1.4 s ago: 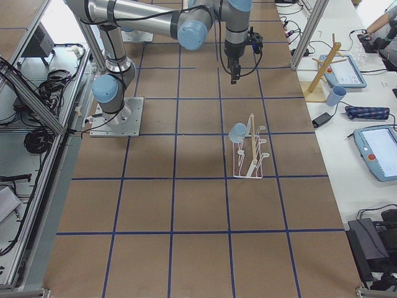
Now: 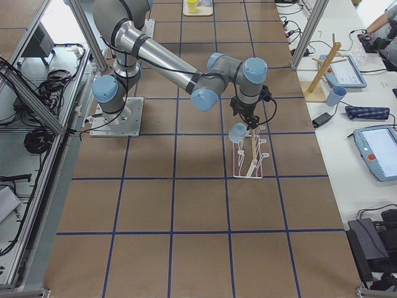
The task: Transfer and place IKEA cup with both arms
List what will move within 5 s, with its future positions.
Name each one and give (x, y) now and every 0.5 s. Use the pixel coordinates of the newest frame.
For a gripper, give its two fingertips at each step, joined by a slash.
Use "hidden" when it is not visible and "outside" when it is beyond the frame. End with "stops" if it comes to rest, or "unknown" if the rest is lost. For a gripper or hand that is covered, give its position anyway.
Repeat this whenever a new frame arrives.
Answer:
light blue cup: (238, 132) (237, 132) (237, 132) (237, 133) (237, 133) (238, 133) (238, 129) (238, 126) (237, 118) (232, 90) (228, 68)
robot's left gripper: outside outside/(210, 0) outside/(211, 2) (210, 0)/(211, 3) (210, 1)/(212, 3) (211, 5)/(214, 4) (214, 5)/outside (216, 6)/outside (214, 10)/outside (214, 10)/outside (212, 10)/outside
robot's right gripper: (236, 115)/(248, 129) (236, 119)/(248, 132) (234, 120)/(246, 133) (233, 121)/(245, 134) (234, 122)/(246, 135) (234, 124)/(245, 137) (235, 127)/(243, 136) (236, 125)/(245, 135) (235, 113)/(244, 122) (229, 87)/(239, 96) (225, 52)/(233, 64)

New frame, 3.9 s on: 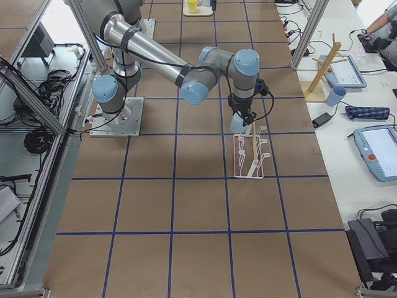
light blue cup: (238, 123) (233, 95) (228, 68) hidden hidden hidden hidden hidden hidden hidden hidden
robot's left gripper: (214, 10)/outside (215, 11)/outside (213, 10)/outside (211, 10)/outside (211, 7)/outside (211, 5)/outside (211, 0)/outside outside outside stops
robot's right gripper: (236, 116)/(245, 126) (230, 93)/(240, 103) (226, 58)/(234, 70) (222, 27)/(231, 38) (214, 10)/(223, 21) (205, 0)/(216, 10) outside/(213, 7) outside/(214, 4) outside/(215, 0) stops

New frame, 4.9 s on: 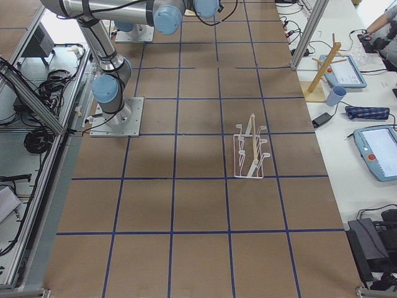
robot's left gripper: outside outside outside outside (228, 2)/(228, 1) (223, 7)/(223, 7) (211, 0)/(211, 0) outside outside (208, 2)/(208, 2) (208, 4)/(208, 4)
robot's right gripper: outside/(217, 2) outside/(218, 2) (201, 7)/(214, 23) (201, 34)/(209, 49) (214, 48)/(215, 62) (220, 43)/(220, 56) stops

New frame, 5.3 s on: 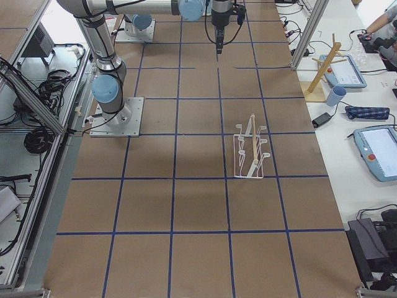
robot's left gripper: (208, 4)/(207, 6) outside/(207, 0) outside outside outside stops

